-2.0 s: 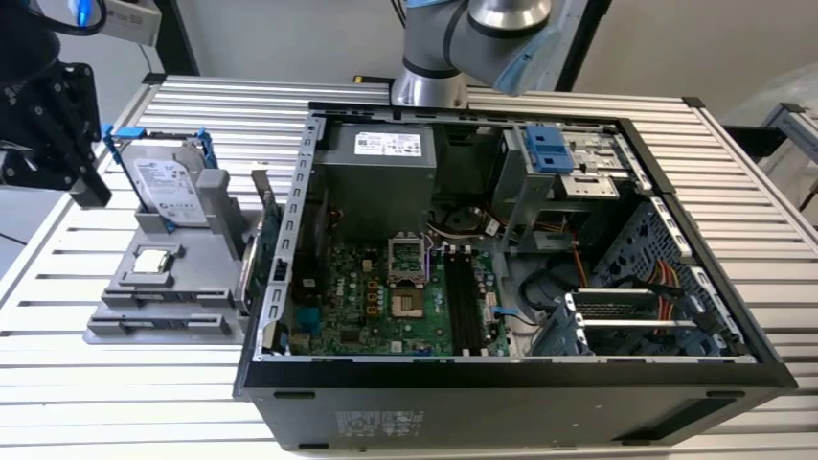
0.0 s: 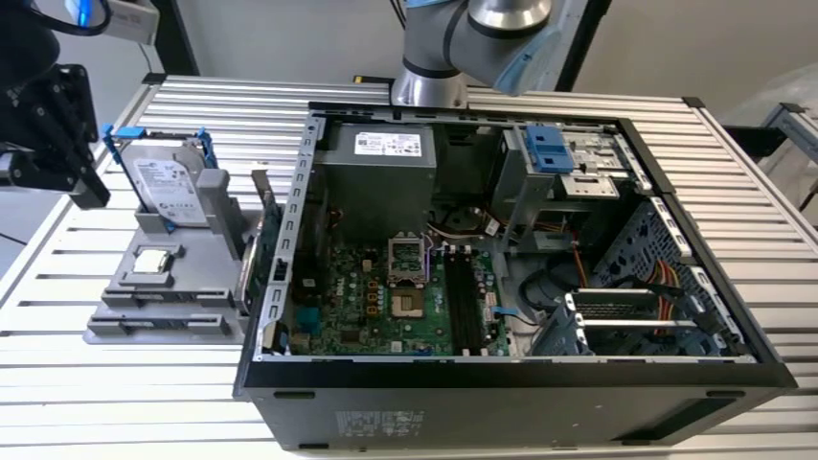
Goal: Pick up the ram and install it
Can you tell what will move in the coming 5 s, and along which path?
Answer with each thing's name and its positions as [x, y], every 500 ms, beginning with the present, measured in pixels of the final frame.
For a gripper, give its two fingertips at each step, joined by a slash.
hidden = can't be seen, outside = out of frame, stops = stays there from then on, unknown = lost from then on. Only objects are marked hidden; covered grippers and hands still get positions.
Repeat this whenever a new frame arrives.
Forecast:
gripper: [96, 201]/[96, 201] [97, 201]/[97, 201] [97, 200]/[97, 200] [97, 200]/[97, 200] [100, 186]/[89, 209] [107, 154]/[69, 231] stops

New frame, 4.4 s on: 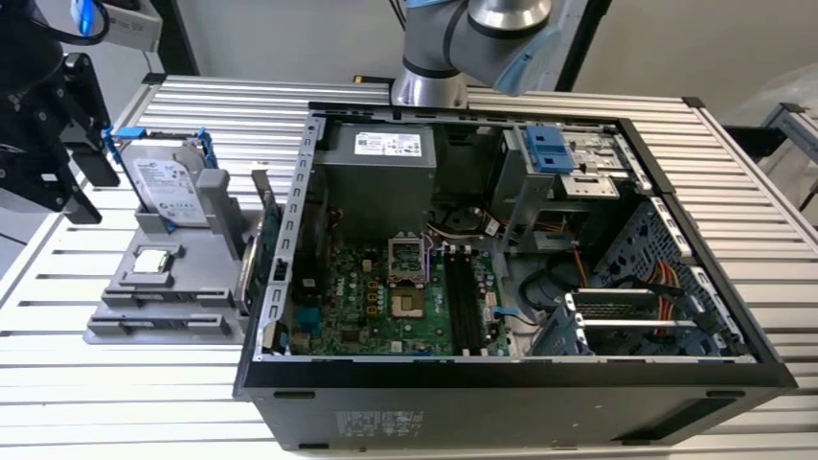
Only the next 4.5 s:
gripper: [109, 155]/[70, 232] [111, 157]/[71, 234] [113, 160]/[73, 237] [114, 163]/[76, 239] [115, 163]/[76, 240] [115, 164]/[77, 241] [117, 167]/[78, 243] [118, 170]/[81, 246] [120, 173]/[83, 249] [122, 176]/[85, 252]

